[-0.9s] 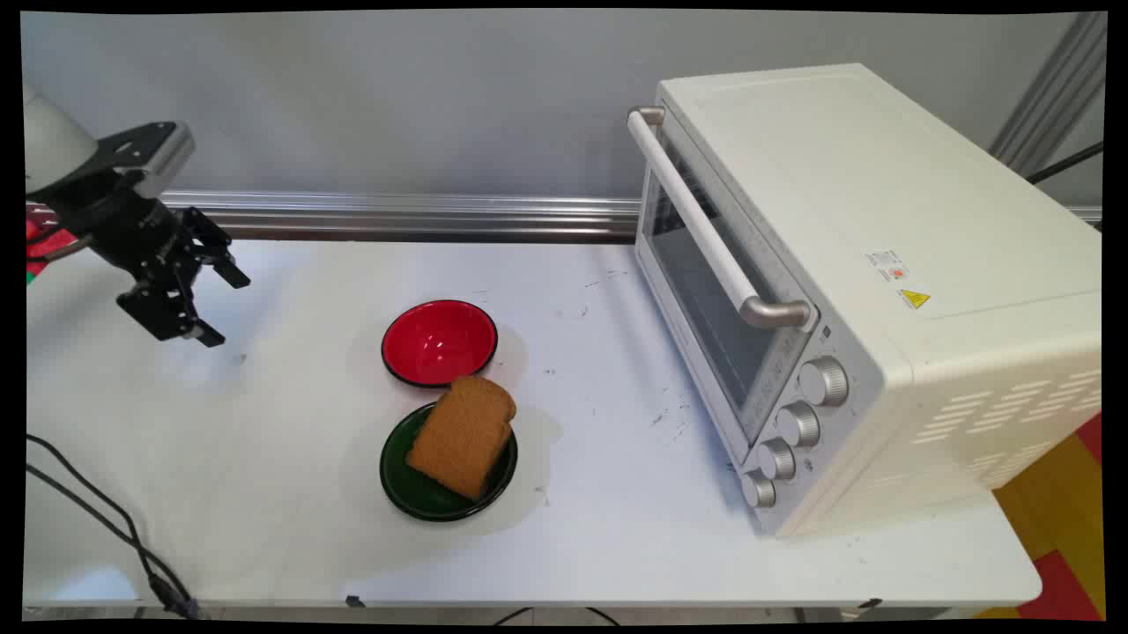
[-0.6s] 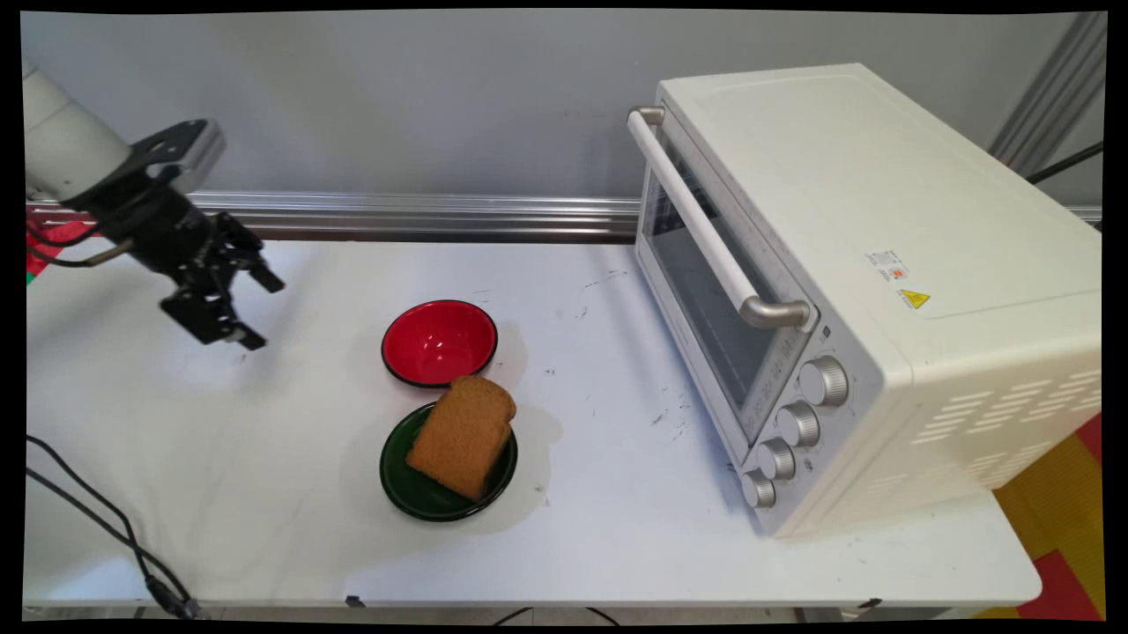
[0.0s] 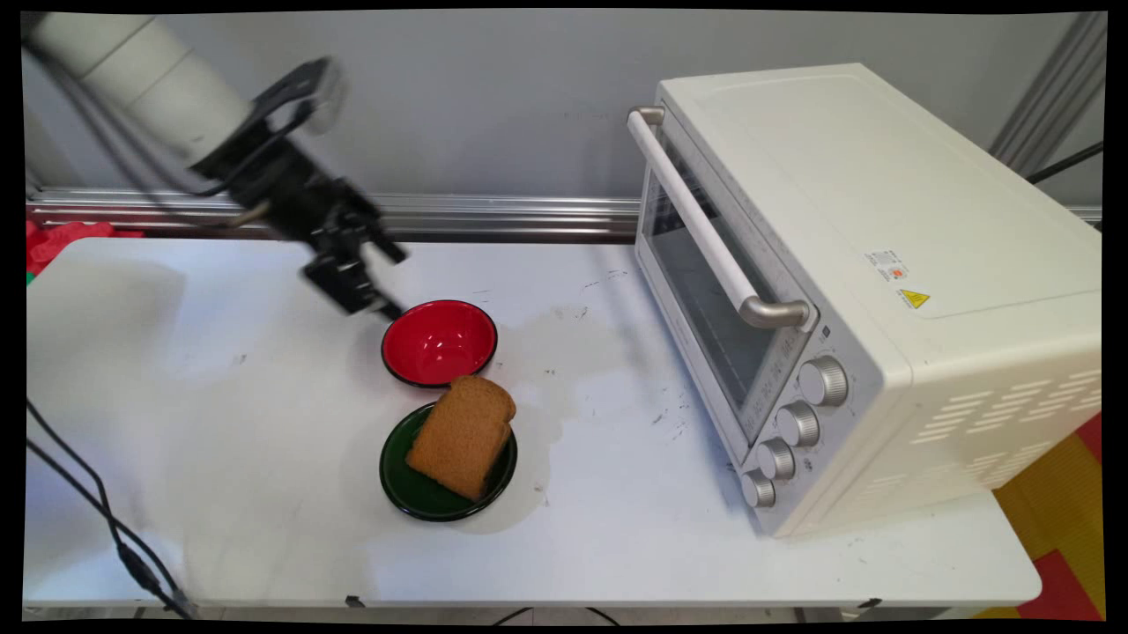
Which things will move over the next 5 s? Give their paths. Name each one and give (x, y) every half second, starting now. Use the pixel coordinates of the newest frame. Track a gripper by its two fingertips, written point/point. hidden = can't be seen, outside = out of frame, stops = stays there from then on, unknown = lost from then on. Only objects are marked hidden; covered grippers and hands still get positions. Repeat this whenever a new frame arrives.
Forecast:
toaster oven glass door: (712, 276) (712, 276) (712, 276) (712, 276) (712, 276) (712, 276) (712, 276) (699, 280) (672, 287) (643, 299) (619, 317)
black robot gripper: (398, 315)/(404, 257) (548, 240)/(539, 183) (632, 174)/(622, 130) (671, 156)/(661, 125) (682, 153)/(672, 128) (698, 166)/(687, 141) (706, 184)/(696, 160) (688, 205)/(678, 182) (643, 225)/(635, 206) (594, 251)/(588, 233) (554, 283)/(549, 264)

